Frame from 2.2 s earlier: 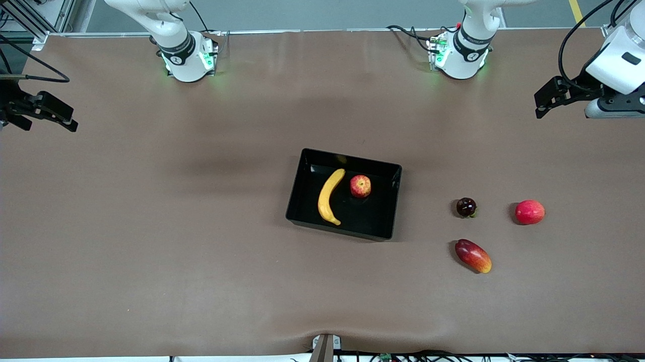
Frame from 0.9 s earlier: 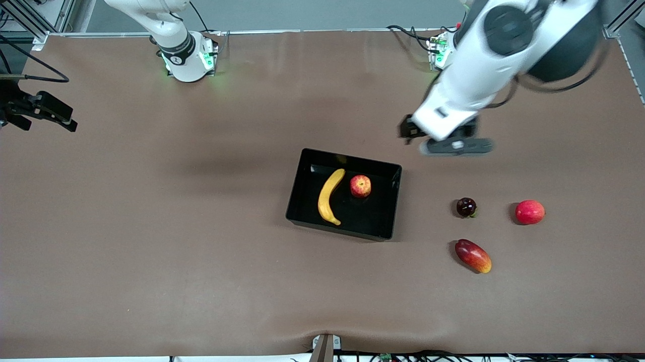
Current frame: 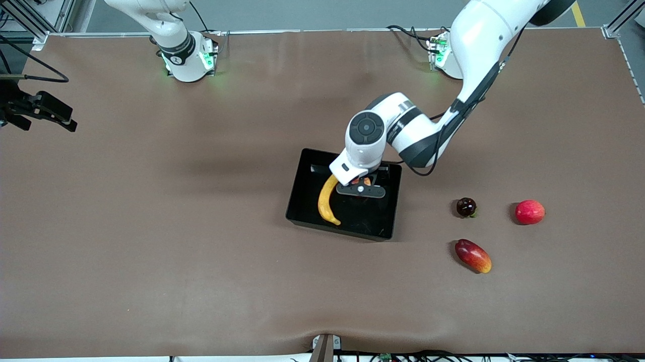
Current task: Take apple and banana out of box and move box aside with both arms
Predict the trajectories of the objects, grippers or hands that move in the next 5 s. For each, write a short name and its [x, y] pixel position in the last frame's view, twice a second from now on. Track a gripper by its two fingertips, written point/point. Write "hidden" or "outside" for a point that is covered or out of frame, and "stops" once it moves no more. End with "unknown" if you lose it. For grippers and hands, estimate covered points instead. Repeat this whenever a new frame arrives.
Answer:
red-yellow apple: [360, 186] [360, 186] [360, 186] [363, 187] [367, 187] hidden [499, 213] [529, 229] [532, 241] [524, 249] [522, 255]
robot's left gripper: [348, 175]/[376, 178] [344, 177]/[371, 181] [347, 182]/[373, 186] [351, 185]/[371, 188] [356, 190]/[377, 192] [417, 196]/[443, 200] [485, 207]/[511, 211] [523, 226]/[549, 231] [523, 239]/[547, 246] [514, 244]/[536, 251] [510, 256]/[532, 262]

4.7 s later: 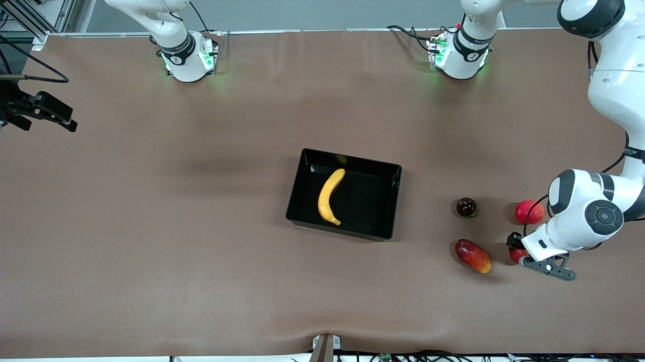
yellow banana: [329, 197] [329, 197] [329, 197] [329, 197] [329, 197] [329, 197] [329, 197] [329, 197] [328, 197] [329, 201] [340, 206]
robot's left gripper: [512, 249]/[534, 255] [513, 257]/[539, 266] [522, 255]/[556, 267] [495, 228]/[531, 233] [408, 194]/[442, 200] [339, 173]/[369, 178] [315, 180]/[342, 186] [312, 187]/[338, 193] [311, 192]/[332, 197] [317, 201]/[327, 204] [325, 207]/[336, 209]
robot's right gripper: [31, 127]/[74, 128] [31, 127]/[74, 128] [32, 127]/[74, 129] [34, 130]/[76, 131] [47, 154]/[85, 156] [52, 167]/[88, 170] [55, 175]/[90, 179] [70, 198]/[103, 200] [117, 195]/[148, 198] [151, 185]/[181, 188] [164, 183]/[194, 185]

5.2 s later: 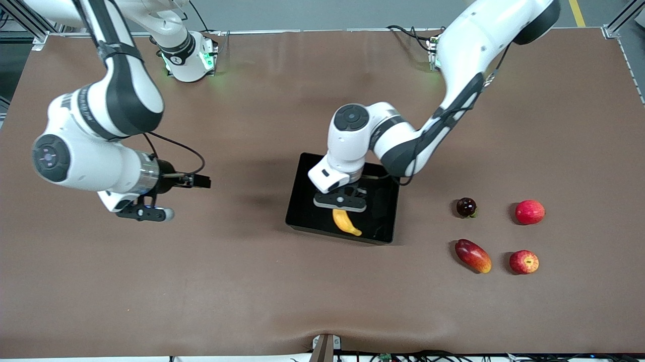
yellow banana: [345, 208] [405, 216] [475, 218] [494, 224] [500, 225] [498, 223] stops
black box: [344, 198] [344, 198] [344, 198] [343, 199] [336, 203] [298, 205] [260, 207] [224, 205] [190, 202] [156, 198] [145, 197]
robot's left gripper: [332, 206]/[344, 208] [391, 209]/[403, 212] [472, 211]/[484, 215] [485, 219]/[497, 223] [492, 221]/[502, 225] [485, 220]/[496, 224] [482, 217]/[496, 222] [485, 217]/[512, 227] [502, 214]/[535, 225] [502, 213]/[538, 223] [474, 220]/[510, 226]
robot's right gripper: [178, 182]/[208, 184] [226, 185]/[255, 188] [276, 188]/[302, 192] [291, 190]/[300, 192] [294, 192]/[296, 192] [277, 196]/[279, 196] [218, 199]/[220, 199] [154, 205]/[155, 205] [101, 199]/[102, 200] stops

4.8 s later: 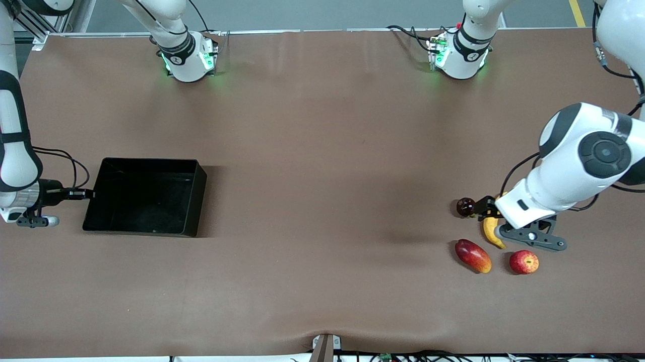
robot's left gripper: [482, 218]/[518, 227] [454, 215]/[490, 218] [478, 219]/[513, 217] [486, 221]/[522, 218] [473, 211]/[511, 207] [486, 199]/[525, 192] [516, 167]/[556, 160] [525, 132]/[567, 127] [537, 122]/[581, 117] [529, 116]/[572, 115] [531, 115]/[574, 113]
robot's right gripper: [98, 195]/[99, 195] [87, 198]/[100, 198] [47, 224]/[74, 219] [39, 239]/[71, 233] [51, 184]/[89, 184] [41, 133]/[82, 134] [53, 129]/[95, 127] [47, 124]/[91, 120] [38, 124]/[82, 121] stops

